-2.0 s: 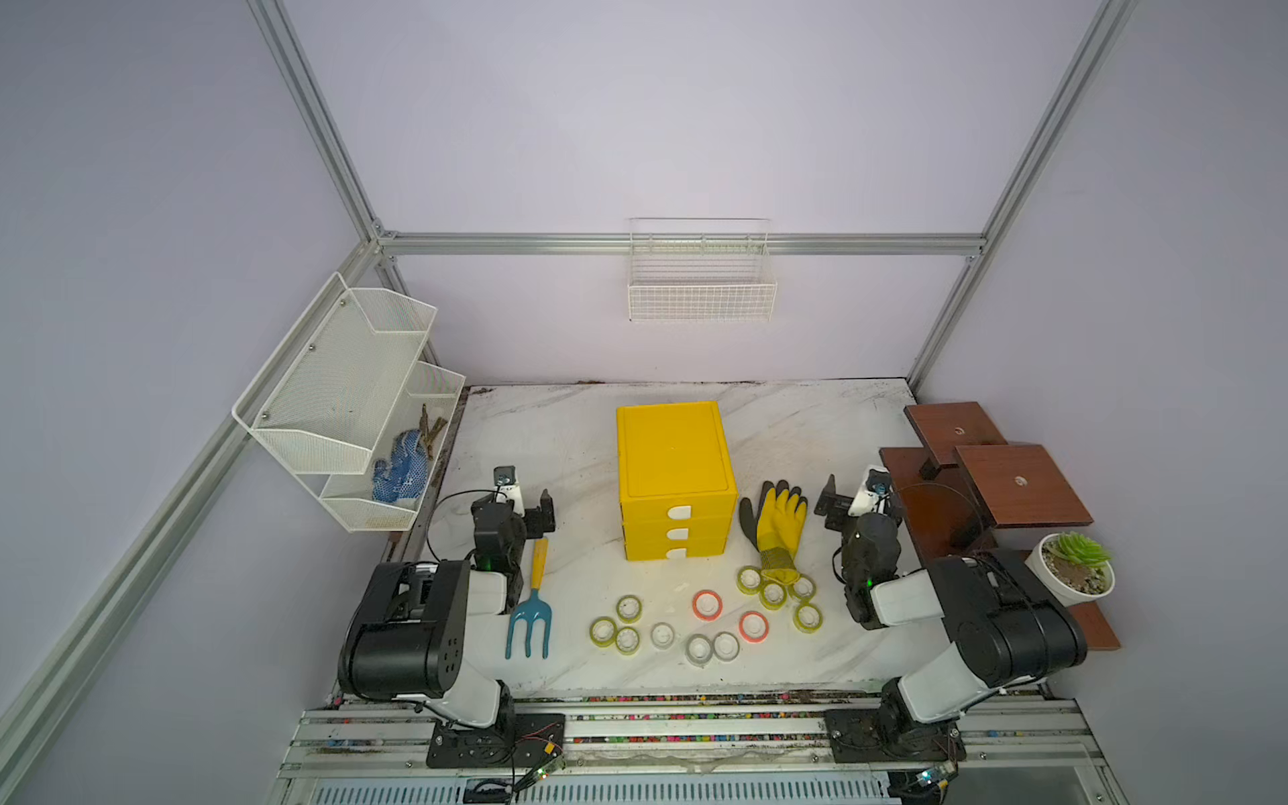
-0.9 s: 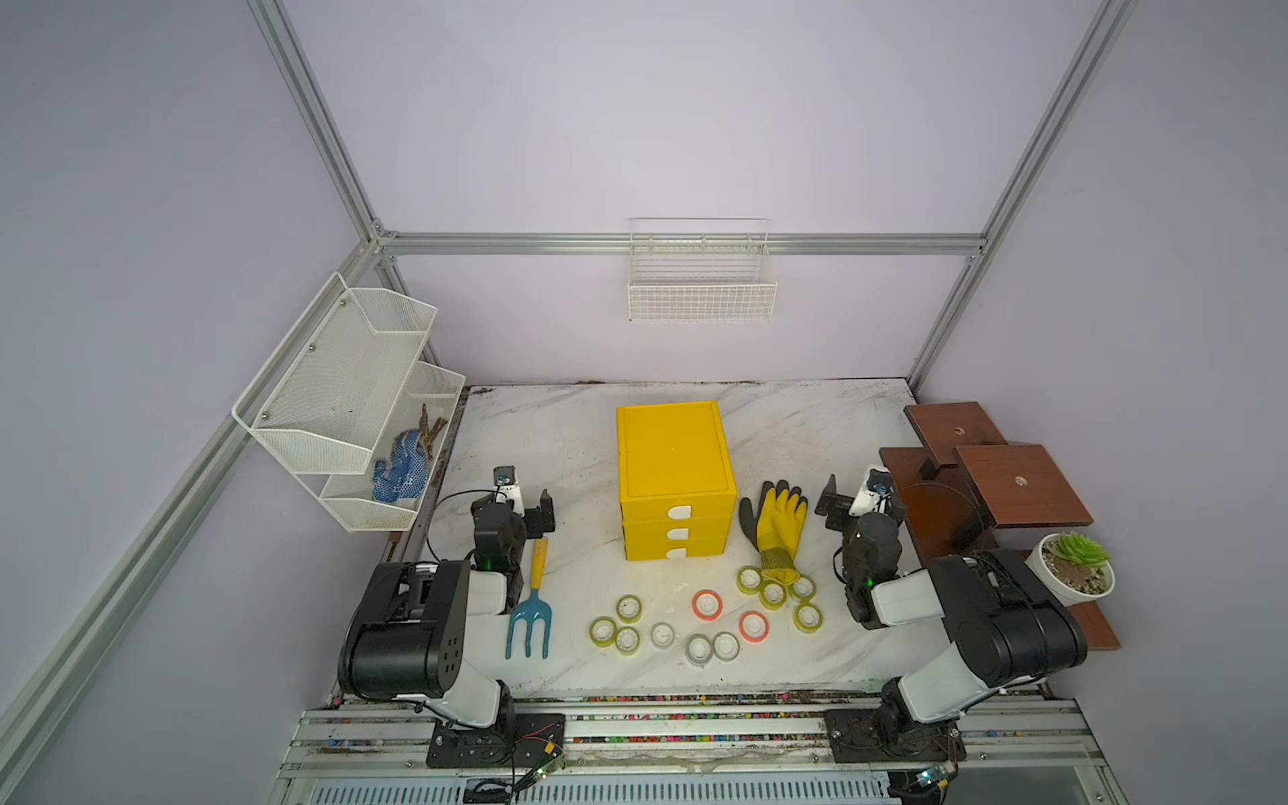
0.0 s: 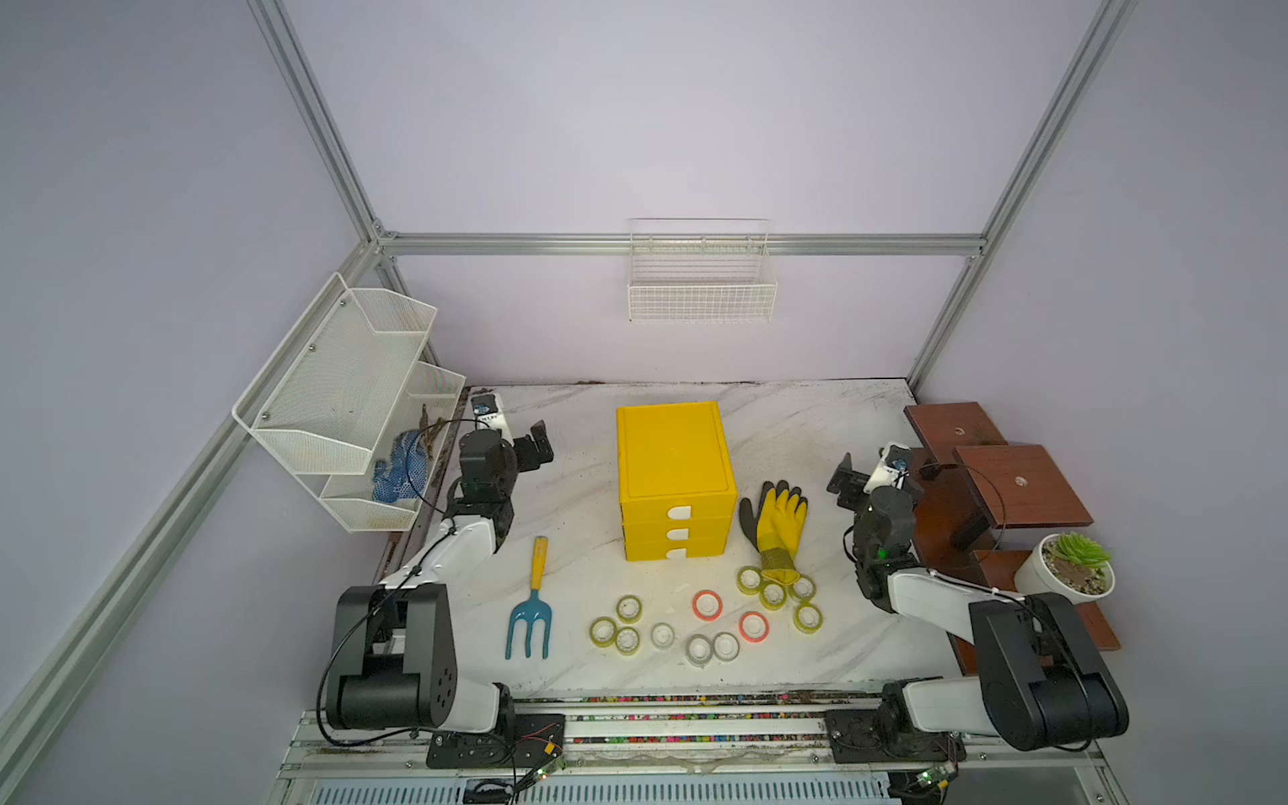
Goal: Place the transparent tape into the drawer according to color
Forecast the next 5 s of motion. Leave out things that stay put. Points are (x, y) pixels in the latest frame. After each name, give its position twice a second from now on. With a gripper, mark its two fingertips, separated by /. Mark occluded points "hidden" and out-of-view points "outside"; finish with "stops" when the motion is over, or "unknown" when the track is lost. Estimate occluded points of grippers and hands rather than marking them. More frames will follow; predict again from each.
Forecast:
yellow drawer cabinet: (674, 479) (674, 479) (674, 479) (674, 479) (672, 474) (667, 461) (663, 444) (660, 433) stops
yellow drawer with white handle: (676, 469) (676, 469) (676, 469) (676, 469) (675, 463) (671, 448) (668, 432) stops
robot's left gripper: (494, 433)/(542, 424) (481, 446)/(510, 412) (545, 440)/(571, 409) (559, 454)/(592, 429) (566, 462)/(601, 440) (569, 469)/(605, 448) (576, 460)/(613, 441) (599, 438)/(637, 425) stops
robot's right gripper: (847, 456)/(899, 471) (873, 455)/(910, 485) (839, 450)/(865, 469) (773, 507)/(793, 512) (730, 533)/(752, 531) (712, 486)/(734, 487) (710, 433)/(733, 439) (710, 432)/(724, 448) (694, 443)/(701, 461) stops

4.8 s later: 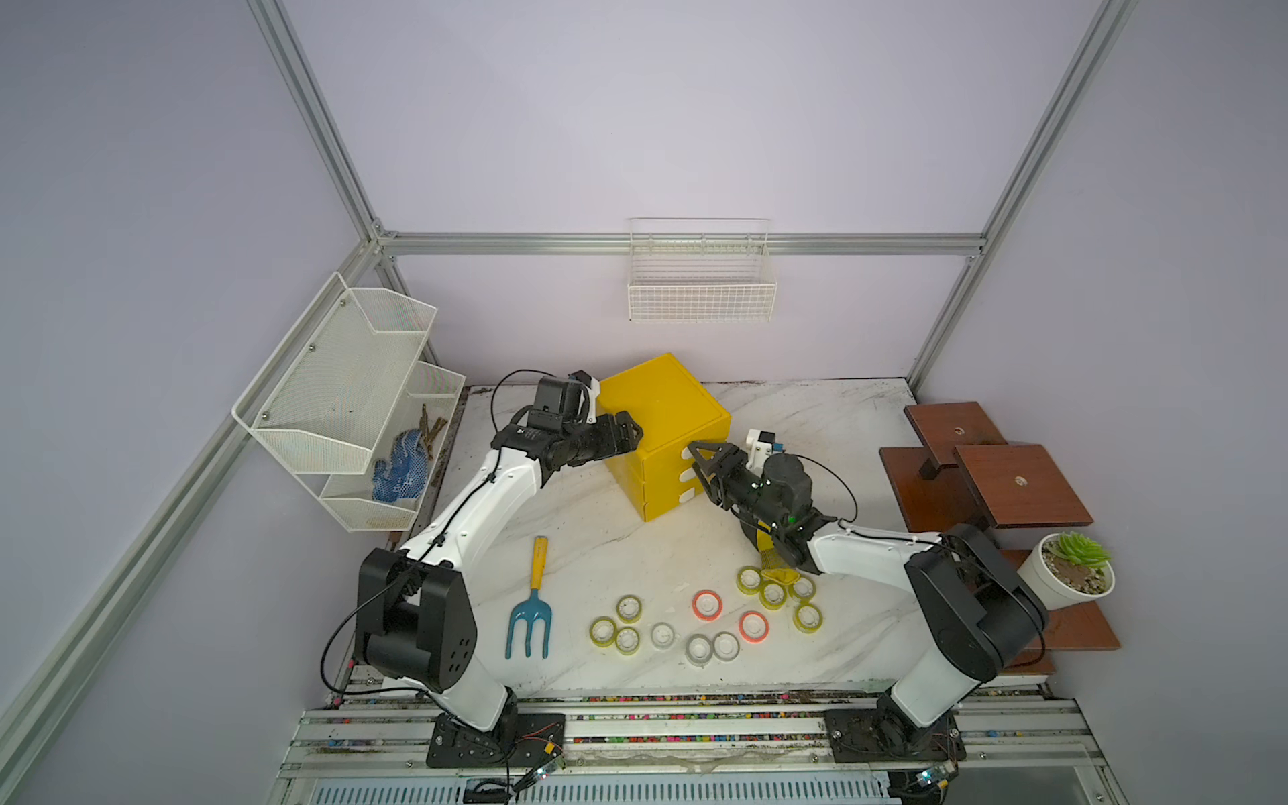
yellow drawer with white handle: (666, 423) (666, 423) (664, 419) (678, 435) (695, 453) (705, 463) stops
robot's left gripper: (604, 444)/(642, 432) (604, 443)/(642, 432) (605, 443)/(642, 432) (605, 443)/(642, 432) (605, 443)/(643, 432) (606, 444)/(644, 433) (604, 445)/(646, 433) (593, 434)/(636, 423) (567, 462)/(615, 452) stops
robot's right gripper: (689, 446)/(693, 465) (684, 439)/(688, 456) (682, 439)/(685, 451) (697, 455)/(698, 466) (720, 474)/(720, 486) (733, 484)/(733, 496) (745, 481)/(747, 500) (785, 503)/(799, 521) (798, 573)/(824, 588) (797, 608)/(827, 622) (791, 611)/(820, 621)

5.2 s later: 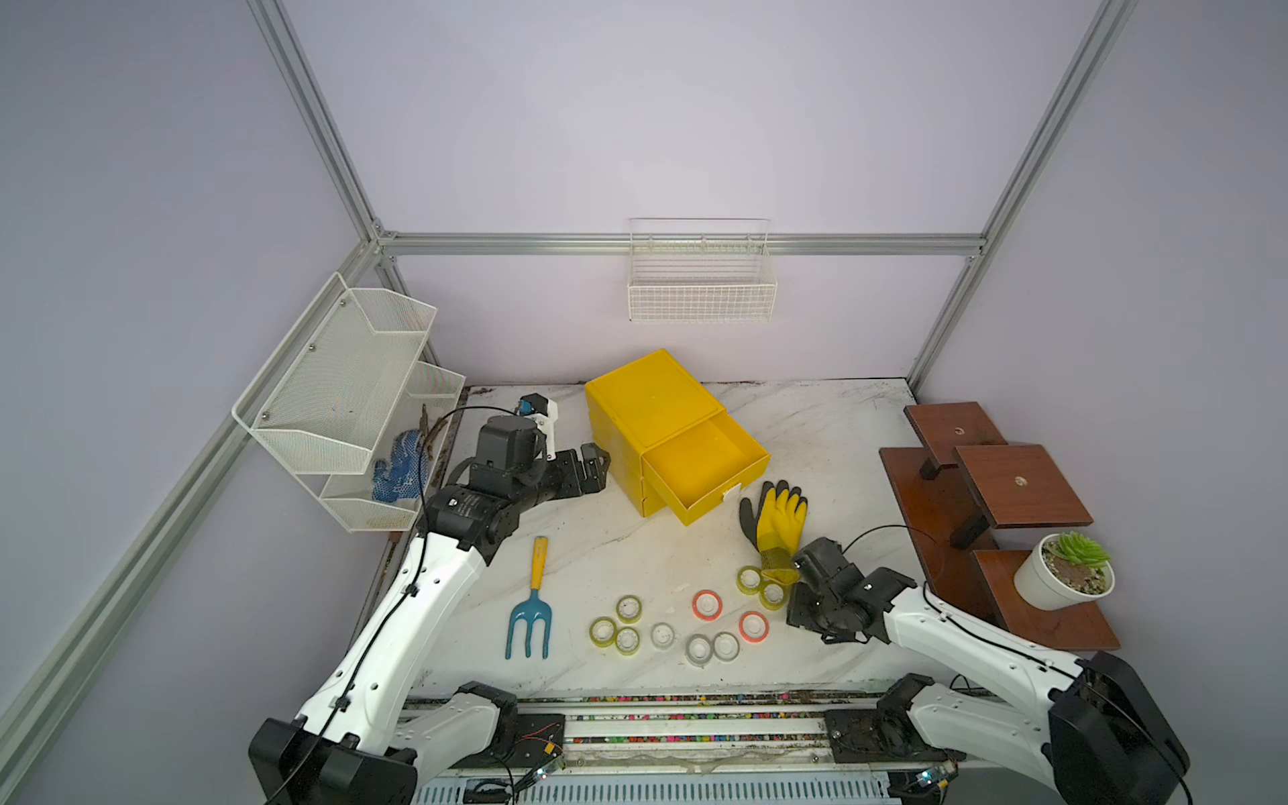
yellow tape roll: hidden hidden hidden (749, 572) (708, 464) (700, 455) (699, 451) (702, 464) stops
robot's left gripper: (559, 465)/(609, 458) (559, 471)/(609, 464) (559, 473)/(608, 466) (558, 474)/(608, 466) (558, 474)/(608, 466) (558, 478)/(608, 470) (558, 478)/(608, 470) (554, 495)/(604, 486) (557, 540)/(605, 530) (570, 585)/(614, 576) (594, 607)/(639, 609)
robot's right gripper: (789, 611)/(818, 619) (786, 615)/(818, 621) (773, 602)/(799, 606) (737, 571)/(757, 568) (691, 448)/(713, 443) (689, 455)/(714, 450) (685, 445)/(716, 440) (726, 437)/(760, 430) (757, 513)/(788, 508) (755, 549)/(786, 547) (754, 550)/(785, 549)

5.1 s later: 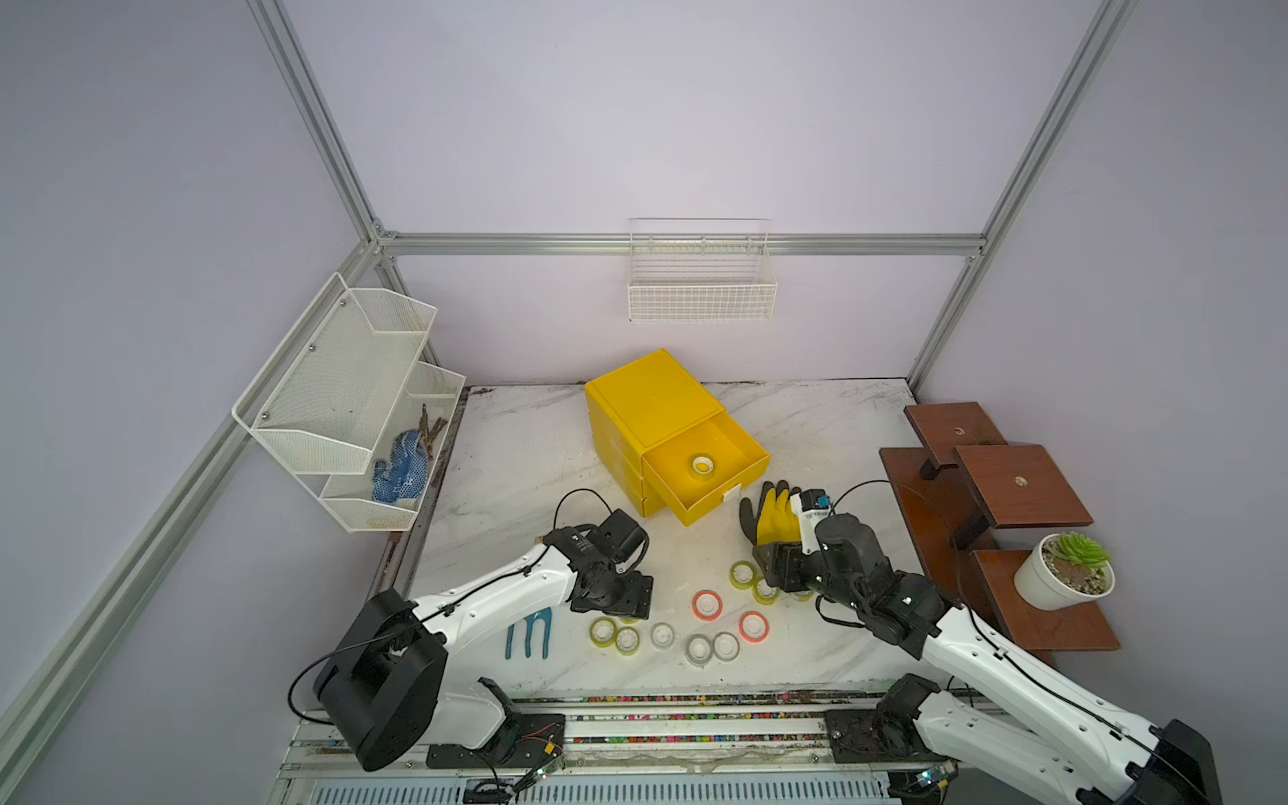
robot's left gripper: (601, 603)/(646, 607) (606, 607)/(644, 617) (616, 608)/(639, 616) (613, 552)/(636, 559) (649, 456)/(674, 463) (681, 461)/(707, 470) (669, 451)/(716, 466) (599, 453)/(659, 465) (567, 490)/(626, 498) (562, 497)/(620, 503) (561, 500)/(619, 506)
robot's right gripper: (753, 551)/(784, 549) (753, 549)/(784, 547) (755, 547)/(786, 545) (756, 546)/(787, 544) (758, 542)/(789, 541) (766, 536)/(797, 537) (766, 532)/(799, 533) (751, 556)/(781, 554) (729, 594)/(758, 590) (723, 565)/(755, 560) (726, 576)/(754, 570)

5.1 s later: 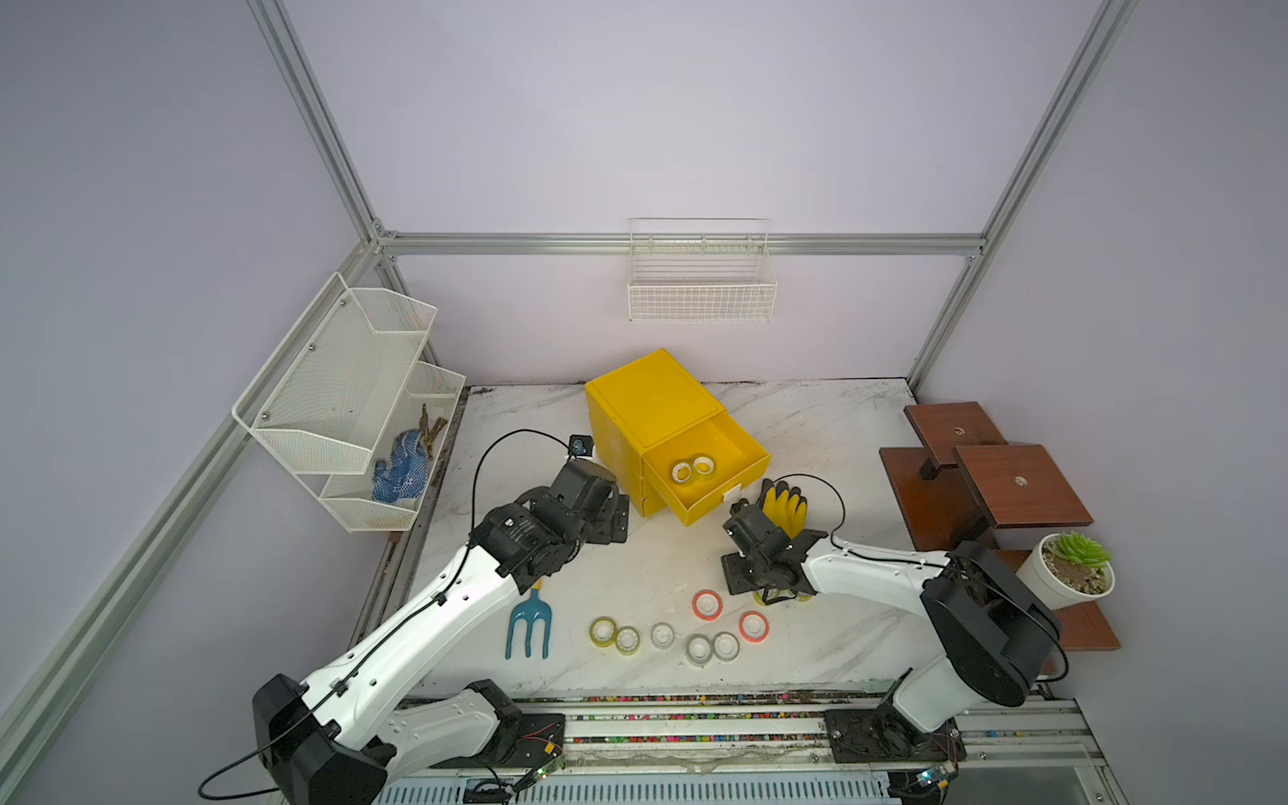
yellow tape roll: hidden hidden hidden (710, 525) (706, 441) hidden (712, 461) stops
robot's left gripper: (561, 501)/(618, 506) (560, 501)/(617, 506) (558, 503)/(616, 506) (547, 510)/(605, 510) (545, 512)/(603, 510) (546, 532)/(603, 530) (544, 541)/(601, 538) stops
robot's right gripper: (725, 576)/(752, 569) (723, 577)/(748, 569) (710, 572)/(730, 565) (699, 518)/(715, 508) (698, 449)/(721, 447) (696, 439)/(728, 435) (736, 504)/(762, 499) (734, 579)/(759, 577) (735, 576)/(761, 574) (747, 583)/(776, 580) (748, 594)/(777, 589)

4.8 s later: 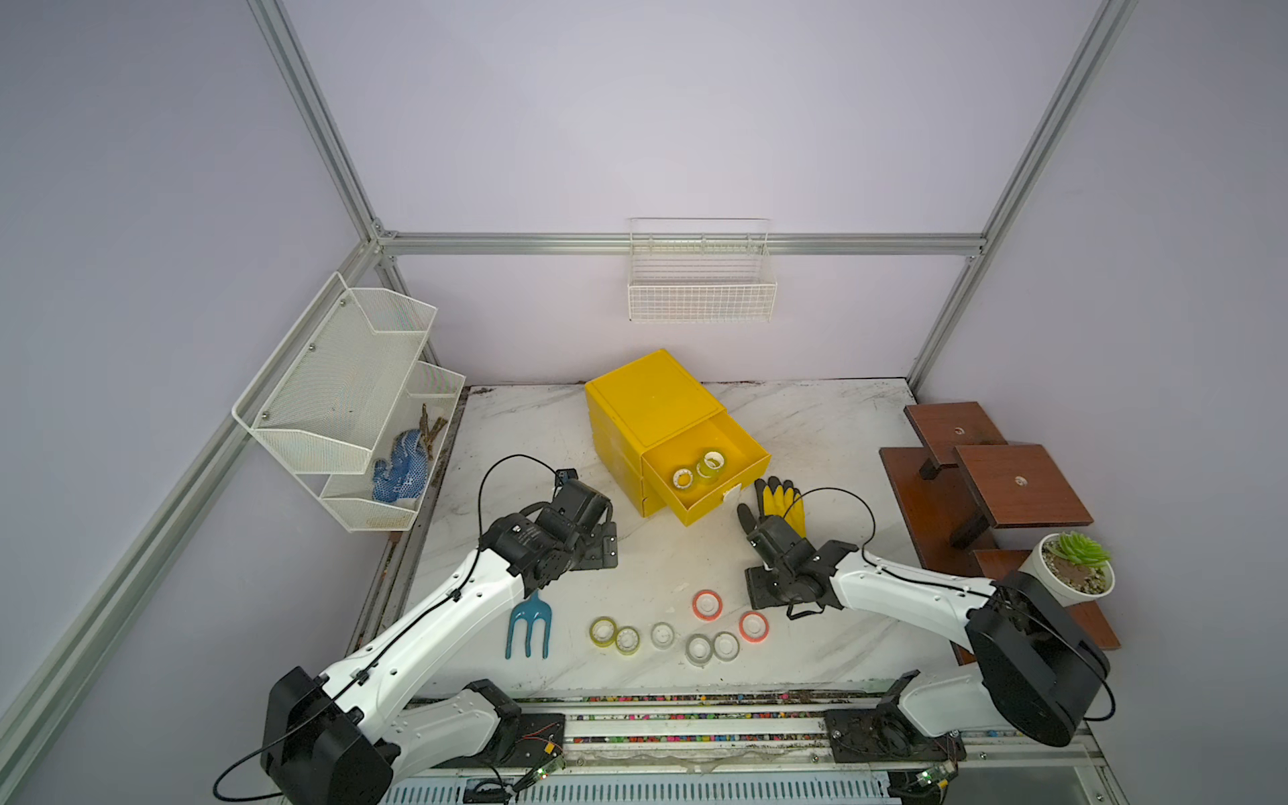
yellow tape roll: hidden hidden hidden hidden hidden hidden (719, 441) (688, 450) stops
robot's left gripper: (551, 545)/(607, 543) (552, 546)/(607, 543) (553, 546)/(609, 543) (554, 546)/(609, 543) (554, 550)/(609, 547) (553, 549)/(608, 546) (552, 550)/(607, 546) (550, 553)/(606, 549) (552, 561)/(607, 557) (561, 580)/(614, 577) (580, 622)/(625, 626)
robot's right gripper: (749, 591)/(779, 586) (749, 594)/(776, 589) (757, 587)/(777, 584) (752, 566)/(777, 564) (759, 556)/(770, 555) (780, 499)/(792, 499) (696, 435)/(706, 433) (673, 450)/(682, 448) (668, 448)/(693, 446) (705, 436)/(732, 434) (735, 479)/(762, 477)

